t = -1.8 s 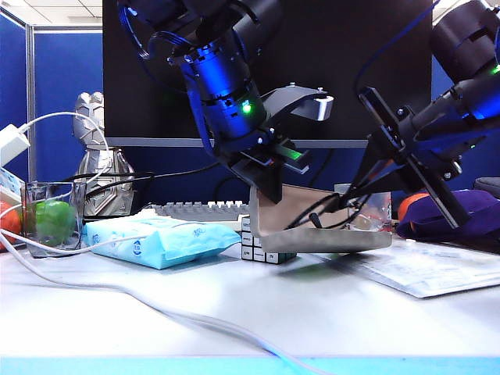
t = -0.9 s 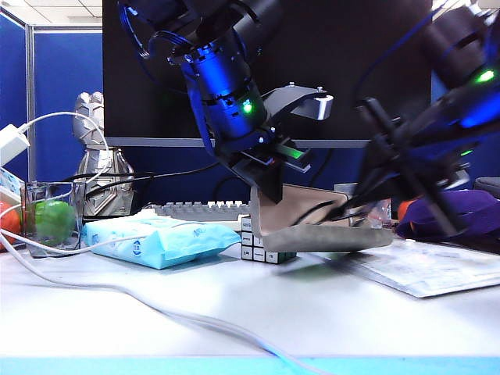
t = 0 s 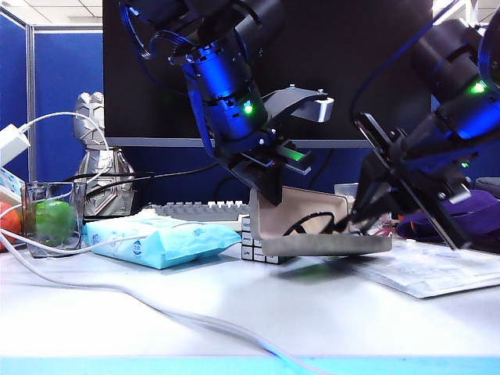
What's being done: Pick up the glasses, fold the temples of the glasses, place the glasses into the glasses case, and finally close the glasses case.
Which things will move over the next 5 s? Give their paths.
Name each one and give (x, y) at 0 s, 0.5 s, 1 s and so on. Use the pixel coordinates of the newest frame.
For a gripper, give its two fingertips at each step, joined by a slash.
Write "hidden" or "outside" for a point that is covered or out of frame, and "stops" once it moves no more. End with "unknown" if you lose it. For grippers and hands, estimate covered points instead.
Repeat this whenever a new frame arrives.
black-framed glasses: (324, 228) (320, 225) (317, 221) (312, 221) (345, 223) (330, 224) (346, 233) (369, 242) (374, 248) (378, 249) (373, 251)
gray glasses case: (314, 223) (313, 223) (311, 221) (307, 220) (345, 222) (328, 224) (350, 234) (380, 238) (388, 241) (393, 240) (384, 243)
robot's left gripper: (273, 197)/(279, 200) (273, 197)/(278, 200) (273, 194)/(278, 198) (268, 192)/(273, 197) (300, 196)/(305, 199) (280, 197)/(285, 201) (283, 211)/(289, 213) (316, 242)/(324, 240) (330, 269)/(338, 265) (336, 268)/(343, 263) (335, 272)/(342, 267)
robot's right gripper: (354, 223)/(356, 226) (348, 222)/(363, 242) (350, 196)/(368, 220) (393, 219)/(396, 221) (381, 243)/(383, 245) (368, 247)/(370, 249) (374, 183)/(377, 185) (421, 193)/(424, 195) (436, 186)/(439, 187) (443, 197)/(446, 199) (409, 199)/(412, 201)

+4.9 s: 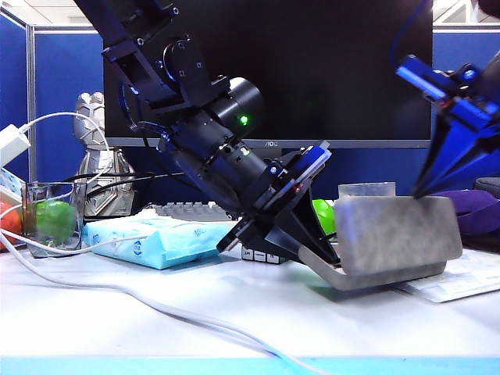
gray glasses case: (384, 243) (381, 245) (390, 261) (400, 279) stops
robot's left gripper: (334, 272)/(341, 267) (335, 273)/(343, 268) (325, 282)/(378, 237) (318, 213)/(343, 187) (326, 153)/(338, 139) (319, 21)/(321, 17) outside outside (26, 58)/(29, 56) (5, 148)/(9, 148) outside
robot's right gripper: (416, 198)/(419, 200) (392, 213)/(395, 214) (410, 236)/(413, 238) (404, 239)/(407, 241) (399, 218)/(402, 219) (401, 31)/(403, 33) (493, 4)/(496, 6) outside stops

